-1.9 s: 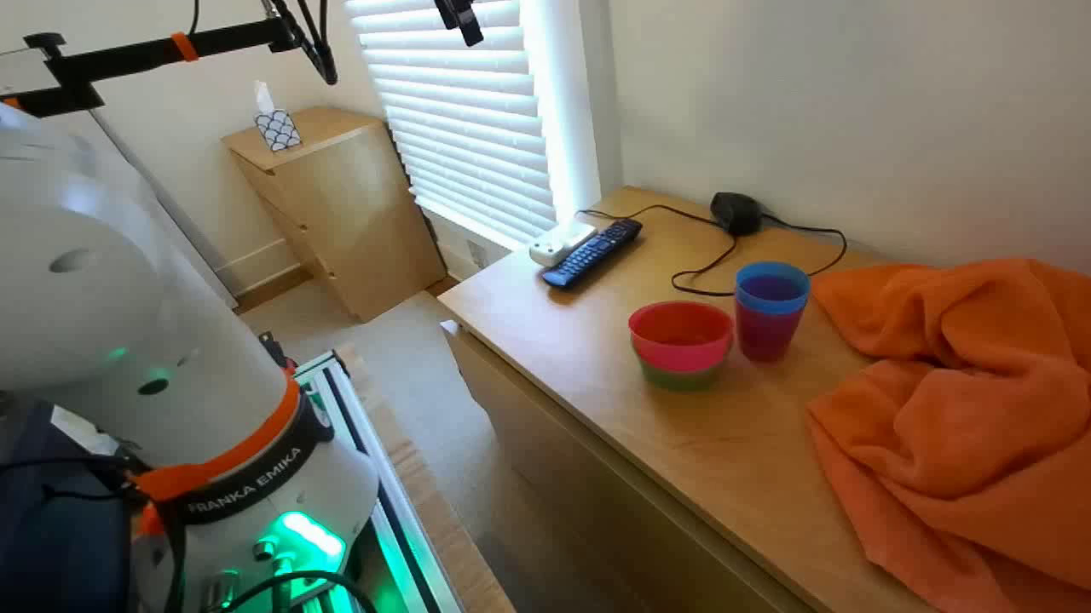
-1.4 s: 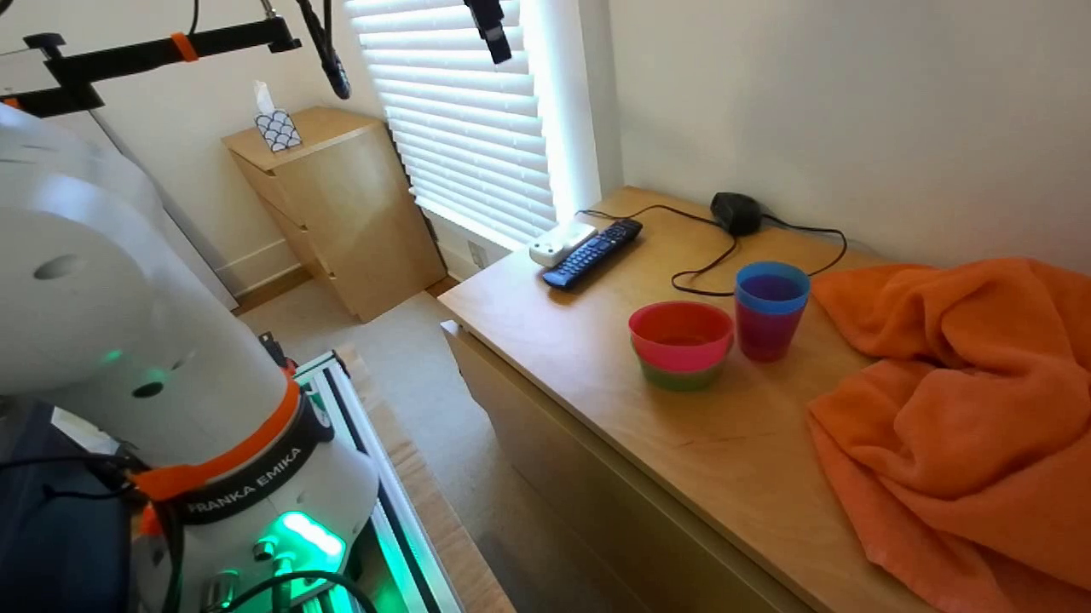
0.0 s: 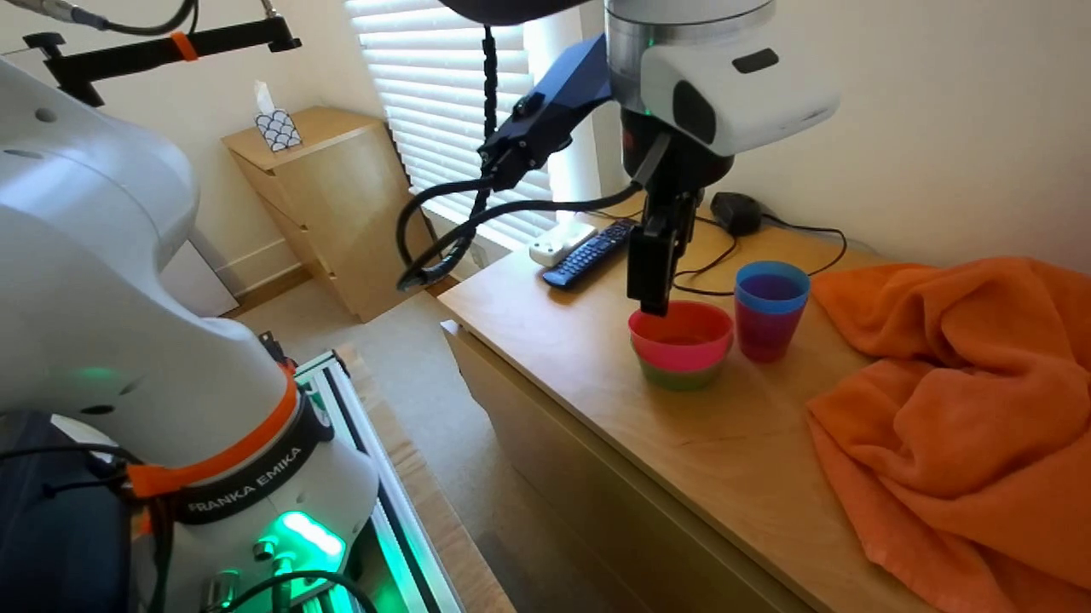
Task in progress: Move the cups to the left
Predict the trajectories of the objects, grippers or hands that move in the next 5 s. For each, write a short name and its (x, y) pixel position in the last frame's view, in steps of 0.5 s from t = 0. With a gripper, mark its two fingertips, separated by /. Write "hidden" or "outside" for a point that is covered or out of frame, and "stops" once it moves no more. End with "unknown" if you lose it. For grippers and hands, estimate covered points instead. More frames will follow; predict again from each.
stacked blue and pink cups: (771, 312) (771, 312) (771, 312) (771, 312) (771, 312) (772, 299) (777, 261) (776, 219) (754, 175) (677, 130) (617, 122)
gripper: (654, 312)/(677, 245) (726, 331)/(741, 260) (794, 336)/(786, 271) (770, 321)/(767, 261) (752, 348)/(760, 292) (777, 325)/(777, 307) (776, 309)/(776, 305) (784, 182)/(782, 179) (777, 200)/(776, 196) (689, 119)/(686, 117) (621, 124)/(619, 123)

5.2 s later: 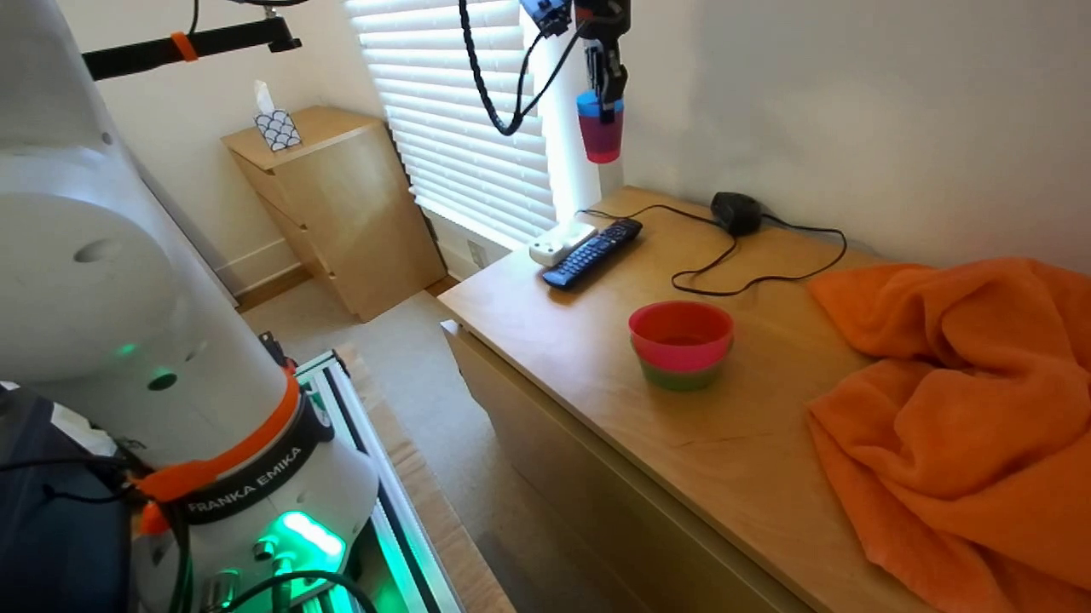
stacked blue and pink cups: (600, 126) (605, 126) (620, 139) (607, 148) (589, 155) (594, 172) (608, 180) (621, 169) (623, 163) (618, 174) (618, 179)
gripper: (609, 123)/(608, 122) (609, 122)/(608, 121) (630, 143)/(629, 142) (612, 139)/(611, 137) (593, 158)/(593, 156) (594, 180)/(594, 179) (607, 183)/(607, 182) (627, 167)/(626, 165) (628, 162)/(628, 161) (624, 169)/(623, 167) (625, 174)/(620, 159)

